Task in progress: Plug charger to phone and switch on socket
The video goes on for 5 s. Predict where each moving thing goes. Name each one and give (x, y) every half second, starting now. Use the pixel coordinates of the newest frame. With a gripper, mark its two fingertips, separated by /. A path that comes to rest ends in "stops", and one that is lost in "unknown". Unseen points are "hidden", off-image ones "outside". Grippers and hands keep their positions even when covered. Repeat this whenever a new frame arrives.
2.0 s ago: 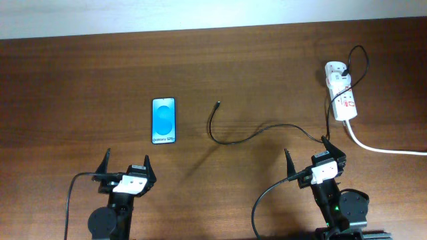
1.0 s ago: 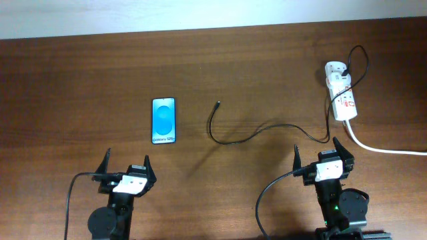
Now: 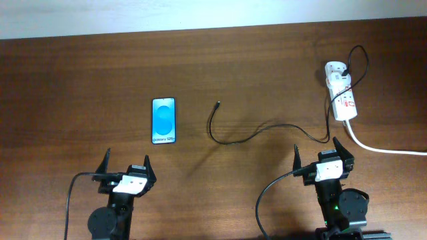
robot's left gripper: (109, 151)/(145, 156) (109, 151)/(145, 156) (109, 151)/(145, 156) (109, 151)/(145, 156) (109, 151)/(145, 156) (109, 151)/(145, 156) (111, 148)/(148, 154) (107, 140)/(146, 146) (110, 115)/(147, 124) (115, 109)/(150, 117) (116, 109)/(150, 114)
robot's right gripper: (296, 146)/(332, 138) (296, 146)/(332, 138) (296, 146)/(332, 138) (296, 146)/(332, 138) (296, 146)/(332, 138) (296, 146)/(332, 138) (296, 146)/(332, 138) (298, 141)/(335, 135) (302, 139)/(340, 134) (302, 126)/(340, 118) (292, 111)/(328, 104)

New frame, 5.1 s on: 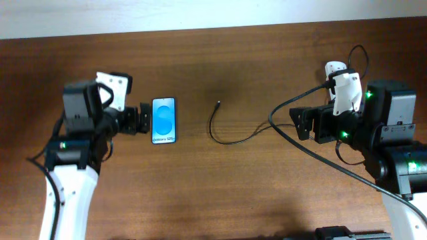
robot's left gripper: (114, 103)/(149, 108) (138, 98)/(171, 97) (145, 108)/(175, 105) (150, 117)/(179, 115) (151, 117)/(180, 115) (152, 117)/(181, 117) (151, 119)/(179, 118) (151, 120)/(180, 118) (149, 119)/(178, 117) (152, 122)/(179, 119) (153, 123)/(176, 121)
robot's right gripper: (291, 112)/(326, 104) (287, 115)/(321, 106) (285, 115)/(317, 108) (284, 117)/(316, 111) (284, 119)/(316, 113) stops

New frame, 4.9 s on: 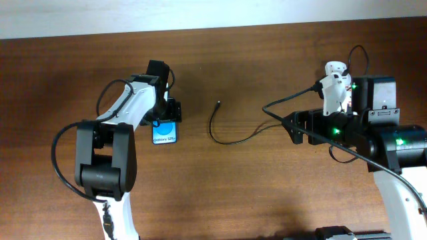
blue-screen smartphone: (163, 121) (164, 121) (165, 109) (165, 109) (166, 105) (165, 98) (166, 101) (165, 106) (167, 110) (171, 108) (173, 106)
robot's left gripper: (153, 123)/(176, 121) (154, 123)/(176, 121) (155, 110)/(177, 108) (155, 114)/(177, 110) (155, 107)/(178, 101) (155, 98)/(178, 92) (156, 105)/(178, 96) (154, 115)/(175, 102) (159, 116)/(179, 101) (167, 119)/(185, 100) (168, 118)/(182, 96)

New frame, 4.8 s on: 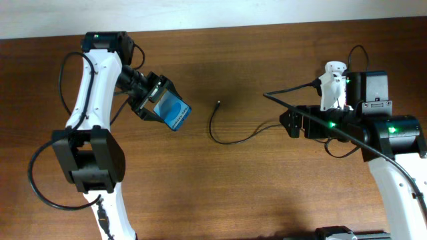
blue-screen smartphone: (169, 108) (178, 103) (179, 100) (179, 97) (180, 96) (181, 94) (179, 96) (176, 100) (172, 106) (179, 107) (180, 107)
robot's left gripper: (165, 121)/(180, 99) (175, 115)/(187, 91) (175, 109)/(184, 84) (175, 109)/(184, 83) (177, 108)/(185, 82) (177, 108)/(185, 81) (177, 108)/(185, 81) (168, 115)/(178, 91) (167, 118)/(180, 96) (173, 119)/(186, 97) (174, 119)/(187, 97)
robot's right gripper: (282, 119)/(313, 117) (282, 118)/(313, 118) (282, 118)/(313, 118) (282, 119)/(313, 118) (282, 119)/(313, 119) (282, 119)/(313, 119) (282, 119)/(313, 119) (281, 119)/(312, 120) (272, 114)/(300, 122) (263, 99)/(288, 110) (219, 99)/(243, 111)

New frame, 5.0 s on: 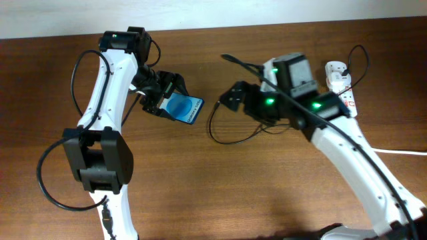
blue-screen smartphone: (180, 107) (185, 105) (191, 105) (192, 106) (192, 106) (193, 106) (195, 106) (218, 106) (240, 107) (265, 108) (259, 94)
robot's left gripper: (174, 119)/(187, 97) (180, 117)/(193, 95) (188, 116)/(200, 94) (189, 117)/(201, 94) (189, 117)/(201, 94) (189, 117)/(201, 94) (188, 120)/(203, 91) (186, 114)/(205, 86) (182, 102)/(202, 79) (189, 95)/(207, 74) (195, 90)/(210, 69)
robot's right gripper: (219, 99)/(243, 111) (194, 108)/(211, 116) (194, 105)/(209, 112) (193, 105)/(203, 109) (197, 106)/(199, 107) (198, 106)/(198, 106) (199, 107)/(199, 107) (221, 109)/(221, 109) (245, 106)/(245, 106) (270, 109)/(270, 109) (266, 97)/(266, 97)

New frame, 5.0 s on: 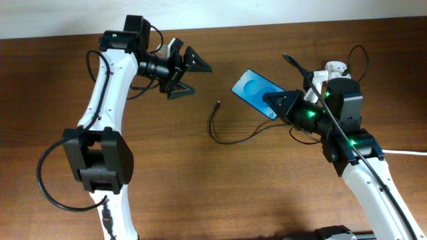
blue-screen smartphone: (259, 94) (264, 85) (265, 77) (239, 75) (235, 69) (229, 67) (225, 67) (226, 63) (225, 62) (215, 61) (188, 65)
robot's left gripper: (195, 90)/(210, 69) (199, 88)/(212, 67) (205, 77)/(213, 57) (214, 71)/(220, 56) (215, 71)/(222, 59) (220, 67)/(225, 58) (220, 65)/(223, 59) (223, 57)/(224, 55) (223, 55)/(224, 54) (215, 52)/(215, 51) (184, 60)/(184, 59)
robot's right gripper: (266, 97)/(266, 97) (272, 96)/(272, 96) (267, 83)/(267, 83) (240, 83)/(240, 83) (237, 70)/(237, 70) (228, 73)/(228, 74) (227, 73)/(227, 73) (229, 69)/(229, 69) (229, 67)/(227, 72) (231, 59)/(230, 83) (238, 87)/(251, 108)

